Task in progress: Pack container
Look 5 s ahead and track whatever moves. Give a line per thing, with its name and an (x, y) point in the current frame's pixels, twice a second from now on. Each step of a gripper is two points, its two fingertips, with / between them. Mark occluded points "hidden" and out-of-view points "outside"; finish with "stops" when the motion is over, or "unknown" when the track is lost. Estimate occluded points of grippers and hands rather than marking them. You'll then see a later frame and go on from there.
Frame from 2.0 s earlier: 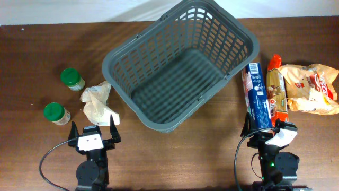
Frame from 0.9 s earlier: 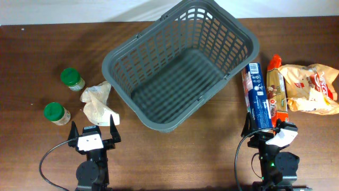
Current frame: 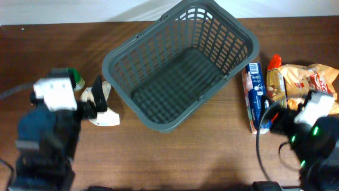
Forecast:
grey plastic basket: (181, 65) (181, 65) (181, 65) (181, 65) (179, 62) (182, 53) (188, 47) stops
robot's left gripper: (59, 74)/(99, 73) (74, 40)/(113, 48) (158, 72)/(166, 80) (198, 117)/(198, 117) (193, 127)/(193, 127) (168, 105)/(168, 105) (152, 97)/(152, 97) (92, 59)/(118, 67) (40, 55)/(83, 57) stops
robot's right gripper: (266, 94)/(297, 101) (271, 48)/(299, 54) (262, 44)/(263, 44) (246, 45)/(246, 45) (239, 54)/(239, 54) (238, 61)/(238, 61) (234, 62)/(234, 62) (302, 23)/(303, 24) (312, 57)/(335, 67) (299, 81)/(325, 85) (300, 89)/(307, 90)

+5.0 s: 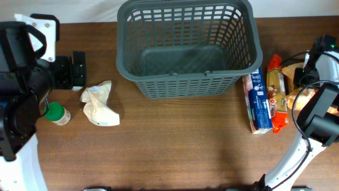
tan Nescafe bag: (311, 89) (311, 90) (300, 23) (204, 25) (205, 29) (204, 43) (203, 52) (201, 57) stops
orange spaghetti packet: (277, 93) (277, 93) (277, 93) hidden (277, 93) (277, 93) (277, 93) (277, 93) (277, 93) (279, 90) (273, 66)
robot's right gripper: (300, 89)/(307, 90) (302, 89)/(306, 91) outside (198, 19)/(203, 17) (202, 28)/(207, 27) (199, 48)/(203, 48) (188, 25)/(216, 23) (293, 8)/(330, 15) (274, 77)/(295, 85) (274, 99)/(275, 100) (313, 34)/(316, 34)

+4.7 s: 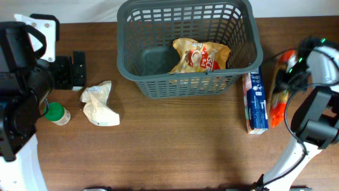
orange spaghetti packet: (281, 88) (267, 46) (242, 32) (213, 32) (190, 36) (185, 46) stops
blue tissue multipack: (255, 99) (255, 99) hidden hidden hidden (255, 99) (255, 99) (255, 99) (291, 60) (221, 21) (176, 20)
robot's right gripper: (280, 90)/(281, 91) (291, 9)/(294, 8) (197, 18)/(198, 16) (189, 37)/(189, 35) (197, 40)/(204, 19) (222, 17)/outside (287, 42)/(314, 51) (251, 96)/(270, 105) (274, 86)/(276, 87) (246, 9)/(248, 7) (188, 21)/(188, 19)

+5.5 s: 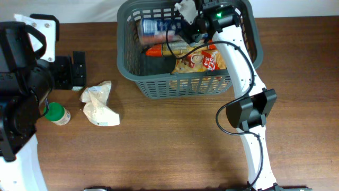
blue tissue multipack: (174, 31) (176, 36) (179, 41) (181, 46) stops
cream plastic pouch: (99, 105) (99, 105) (99, 105) (99, 105) (99, 105) (104, 105) (71, 36) (192, 16) (226, 49) (209, 62) (209, 62)
robot's left gripper: (39, 56)/(83, 57) (39, 56)/(83, 57) (39, 51)/(82, 53) (50, 60)/(89, 59) (86, 98)/(110, 94) (102, 105)/(102, 105) (64, 26)/(64, 26) (190, 21)/(190, 21) (220, 41)/(219, 64) outside/(107, 7) (54, 72)/(77, 63)
robot's right gripper: (187, 35)/(204, 17) (242, 2)/outside (307, 30)/(334, 44) stops

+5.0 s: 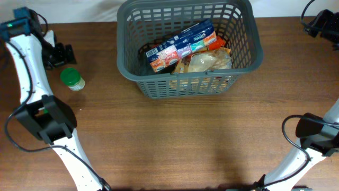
green-lidded jar: (73, 79) hidden hidden hidden hidden hidden hidden (154, 81) stops
robot's left gripper: (54, 72)/(77, 63) (68, 88)/(88, 80) (73, 88)/(85, 82) outside (163, 41)/(174, 54) (152, 74)/(161, 85) (144, 46)/(163, 65) (54, 33)/(86, 28) (40, 98)/(68, 87) (43, 120)/(67, 108) (50, 124)/(73, 112)

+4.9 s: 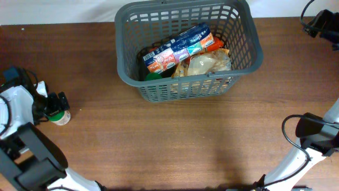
green-lidded jar: (57, 114) (57, 114) (60, 111) hidden (173, 47) (159, 60) hidden hidden (151, 74) stops
robot's left gripper: (46, 121)/(69, 109) (54, 125)/(74, 115) (60, 118)/(72, 110) (72, 16)/(92, 22) (169, 39)/(174, 56) (152, 57)/(157, 72) (147, 71)/(151, 85) (144, 63)/(152, 86) (123, 18)/(144, 45) outside/(32, 17) outside/(32, 20)
robot's right gripper: (305, 30)/(331, 44) (305, 30)/(331, 44) (305, 30)/(331, 44) (305, 30)/(331, 44) (305, 30)/(331, 44) (305, 30)/(331, 44) (305, 30)/(331, 44) (305, 30)/(331, 44) (305, 30)/(331, 44) (305, 30)/(331, 44) (248, 25)/(278, 29)

